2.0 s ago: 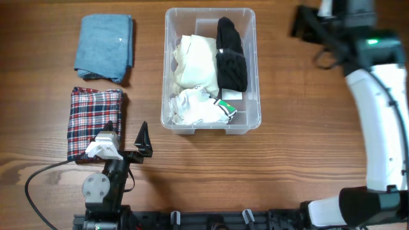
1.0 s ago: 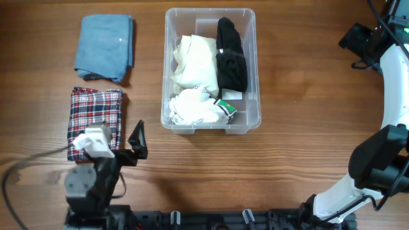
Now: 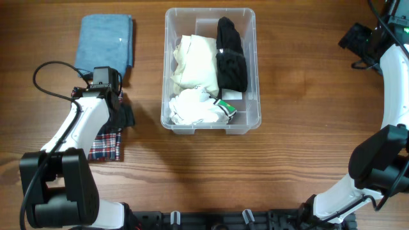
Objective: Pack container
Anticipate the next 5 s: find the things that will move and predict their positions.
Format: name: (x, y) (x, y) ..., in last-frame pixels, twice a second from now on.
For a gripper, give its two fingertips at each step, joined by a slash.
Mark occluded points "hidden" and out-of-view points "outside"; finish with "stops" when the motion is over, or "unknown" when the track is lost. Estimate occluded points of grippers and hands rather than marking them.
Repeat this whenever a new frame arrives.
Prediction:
red plaid cloth: (95, 125) (95, 125) (95, 125) (97, 122) (100, 118) (106, 112) (147, 79) (189, 46) (225, 51) (240, 73) (242, 84)
robot's left gripper: (93, 127)/(125, 122) (91, 116)/(122, 115) (96, 114)/(127, 117) (88, 119)/(119, 121) (99, 120)/(112, 120) (113, 103)/(115, 103) (123, 69)/(125, 69) (186, 28)/(189, 29) (226, 54)/(228, 54) (238, 77)/(241, 77) (238, 79)/(252, 80)

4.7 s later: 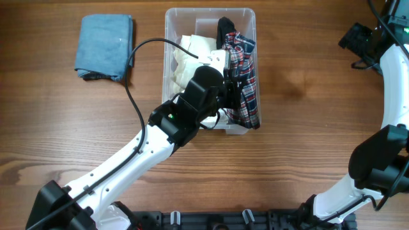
red plaid cloth: (242, 80) (242, 86) (242, 88) (242, 88) (240, 88) (225, 88) stops
robot's left gripper: (240, 79)/(243, 79) (233, 76)/(246, 76) (254, 87)/(254, 87) (268, 72)/(268, 72) (265, 83)/(265, 83) (222, 83)/(222, 84) (203, 74)/(203, 74) (215, 91)/(215, 91) (234, 80)/(234, 80) (233, 75)/(233, 75) (196, 33)/(217, 39)

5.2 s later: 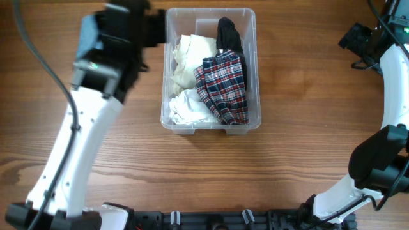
folded blue jeans: (105, 47) (105, 47) (103, 54) (106, 66) (105, 66) (105, 66) (107, 65) (107, 54) (142, 39) (200, 36) (200, 38)
robot's left gripper: (112, 14)/(154, 15) (87, 44)/(107, 39) (97, 73)/(97, 73) (111, 87)/(111, 87) (67, 82)/(90, 65) (82, 88)/(99, 70) (91, 79)/(100, 67) (100, 75)/(100, 74) (121, 22)/(122, 21) (204, 22)/(205, 23) (183, 45)/(185, 44)

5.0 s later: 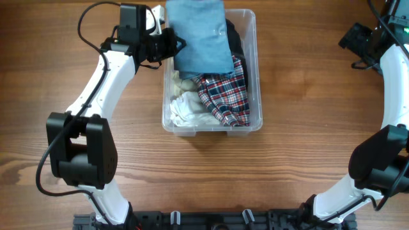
robot's left gripper: (183, 45)/(185, 44) (176, 37)/(194, 33) (192, 8)/(192, 8) (202, 27)/(202, 27) (201, 37)/(201, 37) (197, 28)/(198, 28) (188, 35)/(197, 36) (156, 63)/(167, 64) (117, 102)/(137, 107) (104, 128)/(127, 135) (112, 132)/(133, 138)

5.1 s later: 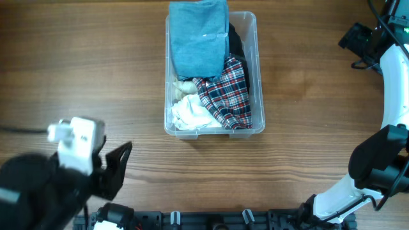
robot's left gripper: (108, 138)/(130, 144) (121, 92)/(140, 99) (182, 16)/(187, 17) (196, 40)/(200, 41) (200, 42)/(203, 42) (164, 61)/(169, 62) (73, 132)/(93, 134) (64, 131)/(111, 129) stops

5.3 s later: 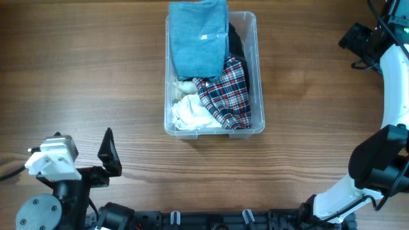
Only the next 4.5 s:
robot's right gripper: (348, 42)/(377, 61) (353, 14)/(380, 34) (326, 9)/(363, 16) (334, 47)/(379, 49) (297, 104)/(339, 96) (285, 122)/(321, 114) (281, 128)/(313, 120) (281, 129)/(313, 122) (288, 121)/(324, 114) (289, 120)/(326, 113)

